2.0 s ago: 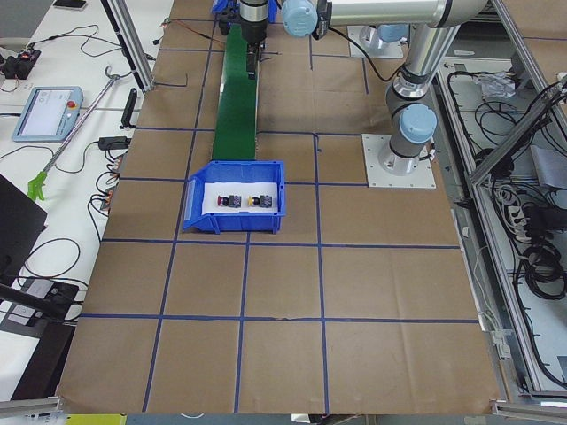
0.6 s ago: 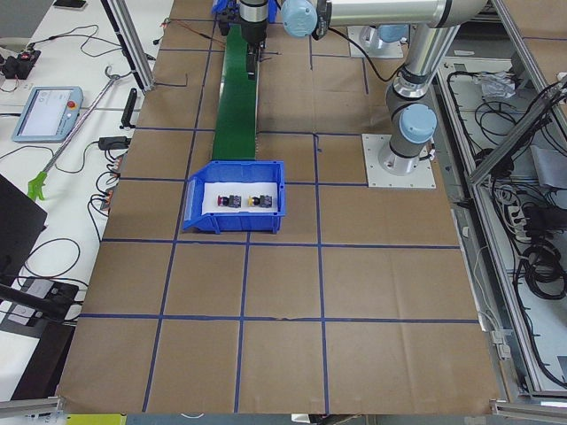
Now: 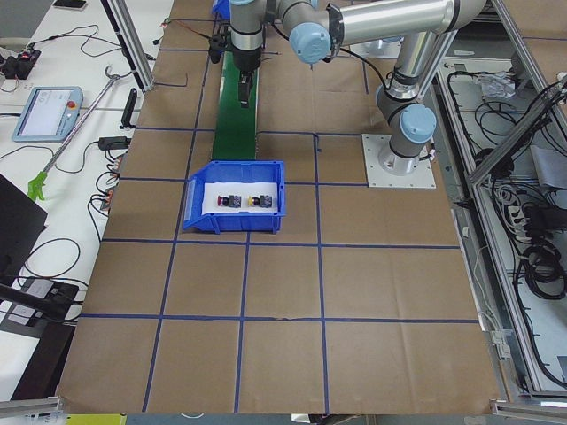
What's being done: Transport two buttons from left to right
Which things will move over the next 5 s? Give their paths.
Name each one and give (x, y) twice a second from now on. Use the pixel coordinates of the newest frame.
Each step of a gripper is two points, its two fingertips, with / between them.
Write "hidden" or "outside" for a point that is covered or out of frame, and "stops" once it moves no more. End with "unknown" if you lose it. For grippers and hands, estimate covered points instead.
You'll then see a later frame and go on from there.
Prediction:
yellow push button: (260, 201) (260, 201) (260, 201) (260, 201) (260, 201) (260, 201) (260, 201) (259, 201) (257, 202) (252, 192) (247, 180)
robot's left gripper: (245, 106)/(249, 86) (256, 159)/(257, 135) (265, 179)/(265, 155) (269, 196)/(270, 173) (264, 202)/(265, 179) (260, 209)/(262, 186) (262, 211)/(264, 189) (266, 214)/(267, 195) (264, 209)/(264, 200) (256, 203)/(257, 193) (253, 188)/(254, 177)

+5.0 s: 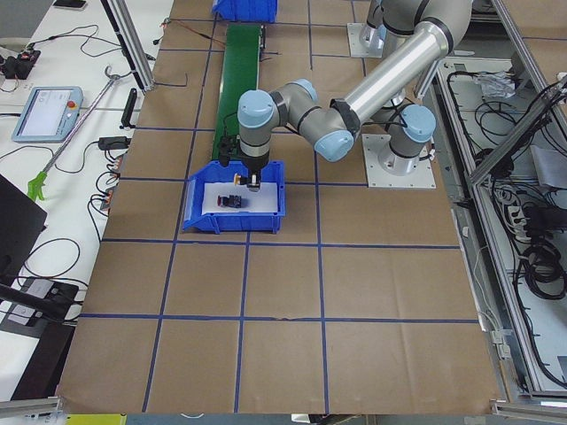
yellow push button: (247, 180) (233, 150) (225, 129) (228, 130) (230, 131) (232, 130) (233, 127) (234, 123) (234, 119) (235, 116) hidden
robot's left gripper: (253, 187)/(254, 176) (238, 160)/(239, 149) (231, 132)/(232, 123) (233, 124)/(234, 116) (236, 134)/(236, 127) (240, 137)/(240, 130) (236, 137)/(235, 120) (227, 119)/(226, 101) (225, 112)/(225, 93) (223, 148)/(225, 126) (225, 179)/(227, 155)

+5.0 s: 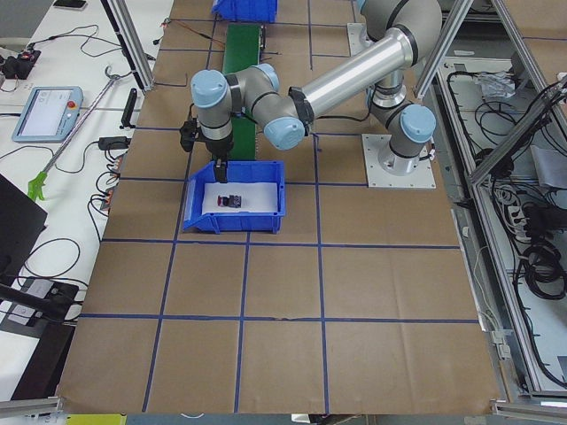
red push button: (229, 201) (229, 201) (229, 201) (229, 201) (229, 199) (227, 193) (230, 177) (234, 160) (236, 144) (236, 126) (236, 123)
robot's left gripper: (224, 180)/(227, 157) (223, 198)/(225, 175) (225, 207)/(228, 185) (227, 210)/(229, 189) (228, 208)/(229, 194) (225, 196)/(226, 186) (233, 172)/(234, 162) (237, 165)/(238, 154) (233, 145)/(234, 135) (234, 124)/(234, 115) (236, 128)/(236, 120)

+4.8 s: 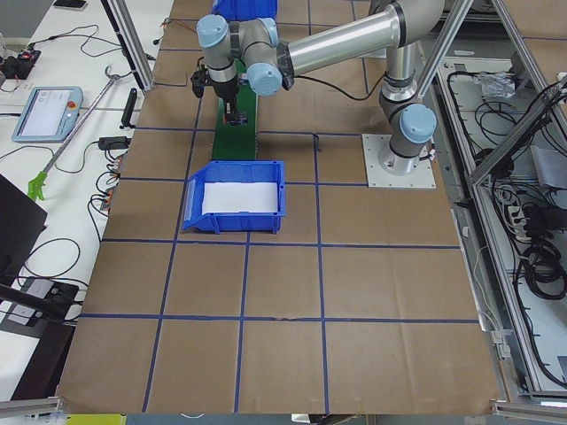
red push button: (236, 118) (236, 129) (235, 135) (235, 139) (235, 135) (235, 130) (235, 126) (235, 122) (236, 118) (236, 114) (237, 110)
robot's left gripper: (235, 125)/(235, 116) (236, 134)/(236, 125) (234, 145)/(235, 136) (230, 145)/(231, 132) (225, 133)/(227, 114) (238, 102)/(240, 84) (260, 87)/(261, 69) (264, 89)/(264, 70) (260, 85)/(260, 67) stops
robot's right gripper: outside outside outside outside (265, 1)/outside (263, 7)/outside (256, 20)/(258, 8) (245, 33)/(248, 23) (238, 42)/(241, 33) (238, 51)/(241, 41) (243, 53)/(245, 45)

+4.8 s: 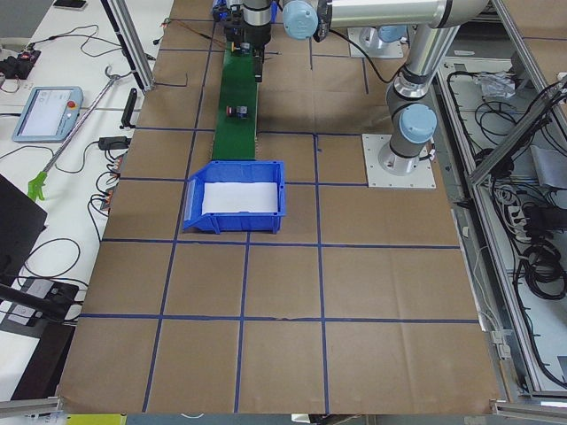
red push button: (237, 112) (237, 108) (237, 103) (237, 99) (238, 96) (238, 93) (238, 89) (238, 85) (239, 81) (239, 77) (240, 73)
robot's right gripper: (240, 53)/(243, 43) (244, 47)/(245, 42) (239, 13)/(240, 8) outside outside outside (265, 0)/outside (267, 4)/outside (265, 3)/outside outside outside

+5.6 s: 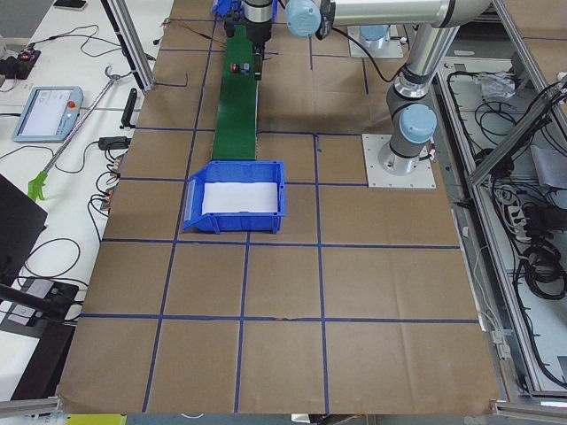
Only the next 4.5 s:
red push button: (240, 68) (240, 66) (240, 62) (241, 58) (242, 53) (242, 50) (242, 47) (242, 45) (242, 42) (242, 39)
robot's right gripper: outside outside outside outside (249, 9)/(253, 0) (248, 18)/(252, 9) (247, 29)/(251, 20) (244, 39)/(247, 30) (242, 45)/(246, 35) (244, 42)/(245, 36)

